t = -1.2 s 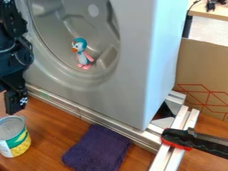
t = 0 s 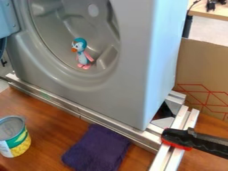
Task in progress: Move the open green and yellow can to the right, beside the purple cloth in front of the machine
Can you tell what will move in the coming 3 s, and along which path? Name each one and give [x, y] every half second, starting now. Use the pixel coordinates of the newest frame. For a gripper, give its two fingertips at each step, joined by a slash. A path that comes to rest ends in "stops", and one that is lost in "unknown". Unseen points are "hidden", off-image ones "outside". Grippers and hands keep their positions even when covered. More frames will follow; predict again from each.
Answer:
open green and yellow can: [12, 136] [12, 136] [12, 136] [22, 135] [38, 128] [58, 115] [56, 114]
black robot gripper: outside outside outside outside [16, 147]/[13, 144] [42, 131]/[38, 129] [43, 125]/[39, 122]

